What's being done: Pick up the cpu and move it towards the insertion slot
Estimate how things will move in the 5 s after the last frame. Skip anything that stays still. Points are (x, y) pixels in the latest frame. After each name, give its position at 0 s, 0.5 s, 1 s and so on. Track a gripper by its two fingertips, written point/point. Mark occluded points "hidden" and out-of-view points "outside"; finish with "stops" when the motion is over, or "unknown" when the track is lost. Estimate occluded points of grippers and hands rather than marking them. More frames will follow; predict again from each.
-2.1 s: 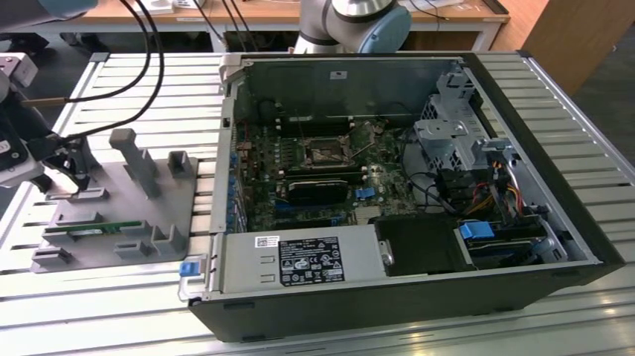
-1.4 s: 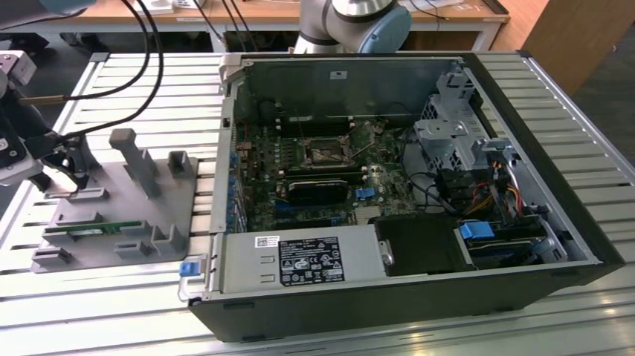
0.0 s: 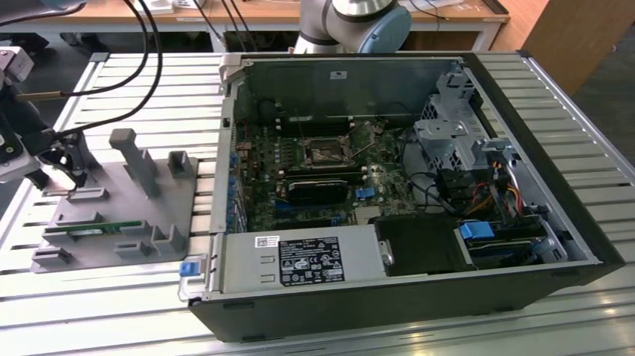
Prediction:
silver square CPU: (60, 181) (59, 180) (58, 179) (57, 178) (56, 178) (55, 176) (54, 176) (53, 175) stops
robot gripper: (41, 187)/(80, 183) (40, 186)/(80, 182) (39, 185)/(79, 182) (38, 184)/(78, 181) (37, 184)/(78, 180) (36, 182)/(77, 179) (35, 181)/(76, 178) (35, 181)/(75, 178) stops

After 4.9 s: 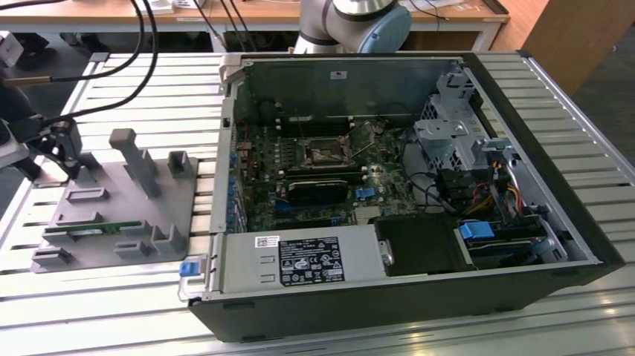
silver square CPU: (51, 172) (50, 171) (49, 170) (48, 169) (46, 168) (44, 167) (42, 165) (39, 162) (36, 159) (33, 155) (29, 151)
robot gripper: (32, 178)/(73, 175) (30, 177)/(73, 174) (29, 176)/(72, 173) (28, 175)/(70, 172) (26, 174)/(69, 171) (25, 173)/(68, 170) (22, 170)/(66, 167) (19, 168)/(63, 165) (15, 165)/(60, 162) (11, 161)/(57, 158) (7, 157)/(53, 154)

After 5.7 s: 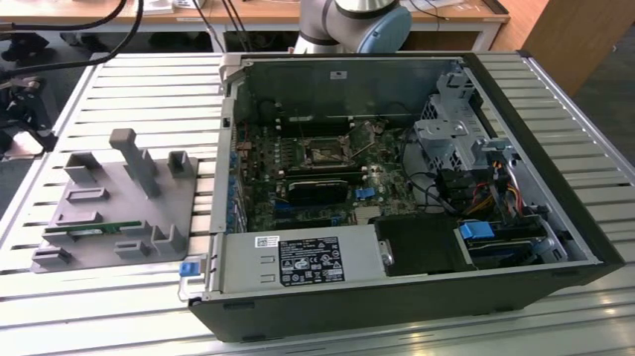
silver square CPU: (24, 146) (21, 143) (18, 140) (15, 136) (11, 133) (7, 129) (4, 126) (2, 123) (0, 120) (0, 117) (0, 114)
robot gripper: (2, 152)/(49, 148) (1, 149)/(46, 145) (0, 146)/(43, 142) (0, 142)/(40, 138) (0, 138)/(37, 133) (0, 135)/(34, 130) (0, 132)/(31, 127) (0, 129)/(29, 124) (0, 125)/(26, 120) (0, 122)/(24, 117) (0, 119)/(20, 114)

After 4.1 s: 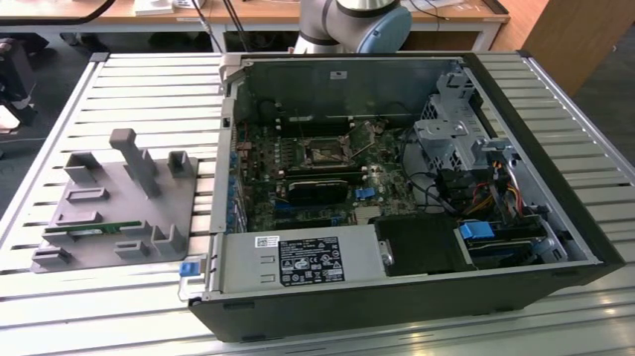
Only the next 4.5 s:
robot gripper: (0, 125)/(26, 120) (0, 122)/(23, 117) (0, 118)/(20, 113) (0, 114)/(16, 109) outside outside outside outside outside outside

